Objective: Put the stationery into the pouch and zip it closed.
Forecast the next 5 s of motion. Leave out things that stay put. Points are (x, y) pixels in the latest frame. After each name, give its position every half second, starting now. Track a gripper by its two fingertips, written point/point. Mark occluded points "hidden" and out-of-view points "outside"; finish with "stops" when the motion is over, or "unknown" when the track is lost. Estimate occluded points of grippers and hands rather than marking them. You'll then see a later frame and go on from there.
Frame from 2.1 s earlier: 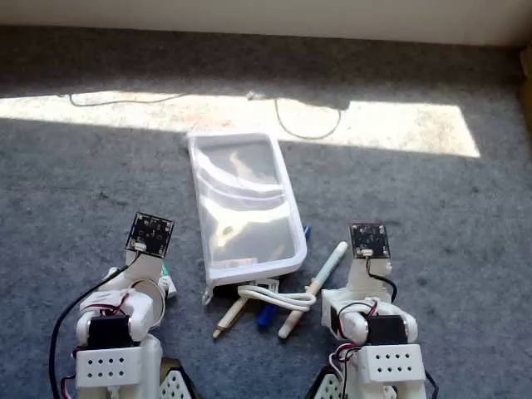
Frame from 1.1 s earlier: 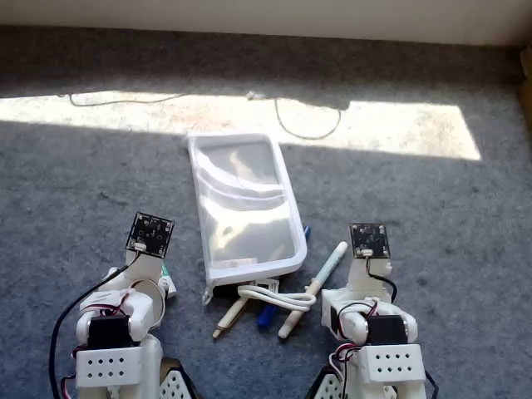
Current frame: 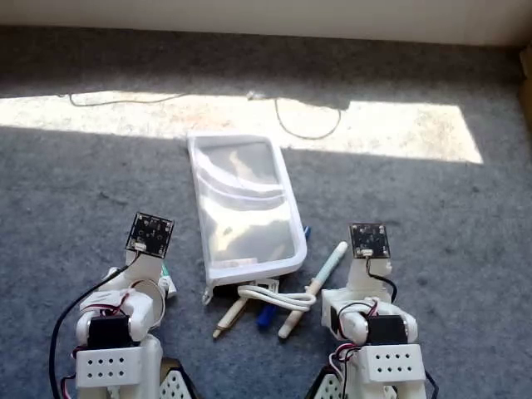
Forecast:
left gripper: (145, 274)/(151, 276) (145, 274)/(151, 276) (145, 274)/(151, 276) (145, 274)/(151, 276) (145, 274)/(151, 276) (144, 273)/(151, 275) (140, 271)/(148, 272) (135, 268)/(144, 269) (130, 266)/(141, 267) (128, 265)/(149, 265) (127, 265)/(157, 264)
right gripper: (352, 278)/(360, 278) (352, 278)/(360, 278) (352, 278)/(360, 278) (352, 278)/(360, 278) (355, 276)/(362, 277) (367, 271)/(375, 271) (351, 261)/(360, 260) (327, 252)/(339, 248) (303, 242)/(318, 235) (277, 260)/(294, 248) (251, 278)/(271, 261)

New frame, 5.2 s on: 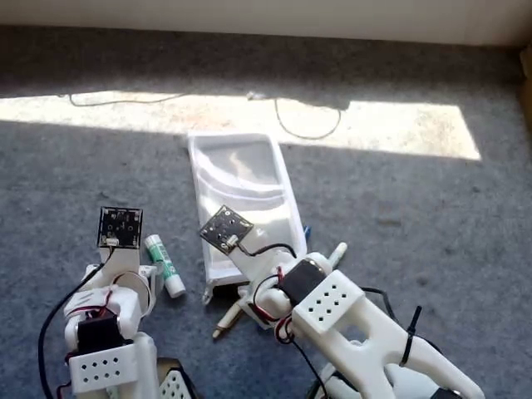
translucent white zipper pouch: (245, 206) (245, 206) (246, 207) (254, 208) (267, 209) (269, 209) (269, 208) (263, 194) (261, 190) (259, 186) (258, 185)
cream ballpoint pen: (249, 292) (249, 292) (251, 294) (254, 298) (254, 298) (254, 298) (254, 298) (249, 288) (247, 285) (245, 282) (244, 281)
right gripper: (241, 285)/(262, 266) (246, 294)/(265, 276) (252, 297)/(264, 285) (267, 294)/(274, 288) (290, 288)/(297, 283) (306, 281)/(313, 278) (288, 274)/(302, 265) (275, 280)/(296, 264) (269, 276)/(288, 257) (263, 271)/(281, 250) (260, 270)/(275, 248)

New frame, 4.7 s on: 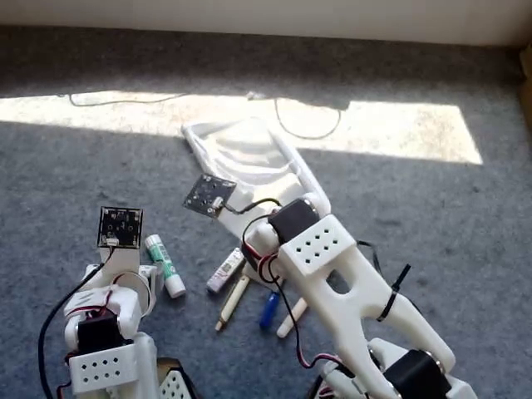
coiled white cable: hidden hidden hidden hidden (320, 258) (309, 248) (320, 257) (326, 263) (324, 262) (325, 256) (323, 249)
blue-capped marker: (282, 281) (282, 281) (282, 281) (282, 281) (280, 280) (278, 279) (284, 282) (292, 287) stops
right gripper: (261, 269)/(278, 248) (259, 271)/(273, 248) (258, 270)/(272, 246) (259, 273)/(270, 249) (263, 273)/(274, 249) (263, 268)/(272, 246) (269, 269)/(275, 254) (275, 273)/(280, 261) (272, 275)/(276, 265) (273, 273)/(277, 263) (273, 271)/(277, 261)

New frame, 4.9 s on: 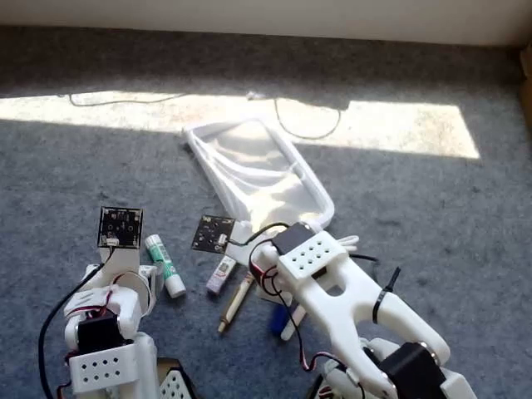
coiled white cable: (326, 251) (309, 237) hidden (324, 273) (324, 283) (324, 288) (324, 292) (322, 296) (321, 299) (317, 304) (315, 306)
left gripper: (126, 264)/(160, 263) (126, 264)/(160, 263) (126, 264)/(160, 263) (126, 264)/(160, 263) (126, 264)/(160, 263) (120, 265)/(164, 263) (116, 265)/(166, 263) (116, 265)/(166, 263) (116, 265)/(166, 263) (116, 265)/(166, 263) (113, 255)/(165, 253)
right gripper: (274, 271)/(278, 261) (270, 269)/(274, 259) (267, 266)/(272, 257) (276, 260)/(282, 251) (283, 264)/(289, 257) (283, 274)/(291, 266) (283, 281)/(291, 273) (282, 284)/(291, 274) (281, 286)/(291, 276) (280, 288)/(289, 279) (280, 287)/(286, 280)

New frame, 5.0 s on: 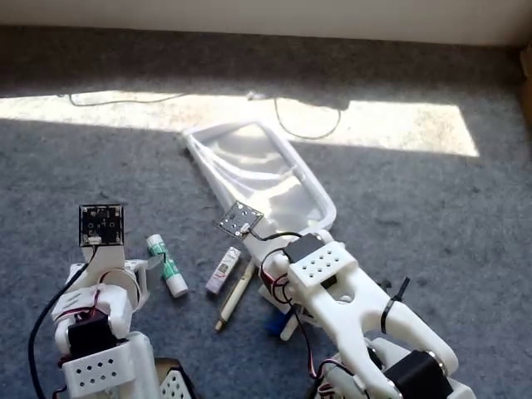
translucent white zipper pouch: (260, 187) (255, 185) (256, 175) (257, 164) (252, 168) (250, 171) (249, 173) (248, 166) (248, 171) stops
coiled white cable: (314, 308) (324, 282) (316, 262) hidden hidden hidden hidden hidden hidden hidden hidden
left gripper: (113, 256)/(165, 254) (108, 235)/(169, 237) (116, 223)/(190, 232) (141, 221)/(219, 242) (158, 215)/(233, 234) (164, 208)/(231, 225) (168, 205)/(231, 221) (169, 204)/(230, 219) (166, 204)/(229, 220) (162, 207)/(228, 224) (164, 203)/(219, 215)
right gripper: (280, 288)/(287, 282) (274, 262)/(281, 255) (263, 235)/(269, 229) (256, 209)/(263, 202) (244, 213)/(251, 206) (240, 216)/(246, 209) (236, 219)/(243, 213) (234, 227)/(241, 220) (231, 237)/(238, 231) (230, 244)/(237, 237) (232, 246)/(238, 239)

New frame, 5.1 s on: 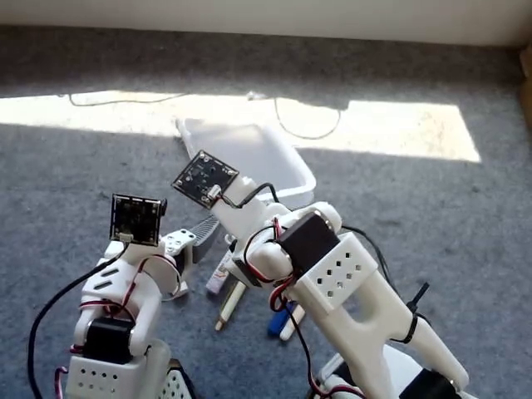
translucent white zipper pouch: (248, 175) (254, 185) (229, 175) (234, 179) (237, 180) (237, 183) (224, 188) (215, 195) (210, 196) (204, 192) (202, 189)
coiled white cable: hidden hidden hidden hidden hidden hidden hidden hidden (291, 274) (275, 265) (258, 255)
left gripper: (165, 202)/(218, 213) (161, 201)/(185, 204) (150, 200)/(157, 200) (142, 204)/(173, 209) (144, 205)/(186, 211) (157, 209)/(189, 216) (162, 213)/(174, 217) (155, 216)/(164, 219) (151, 210)/(159, 212) (142, 194)/(150, 196) (137, 184)/(145, 185)
right gripper: (232, 246)/(239, 239) (237, 244)/(244, 238) (273, 234)/(279, 228) (287, 234)/(294, 227) (293, 236)/(301, 230) (293, 238)/(301, 231) (293, 238)/(300, 232) (294, 242)/(311, 229) (317, 234)/(342, 222) (338, 227)/(366, 221) (341, 241)/(369, 238)

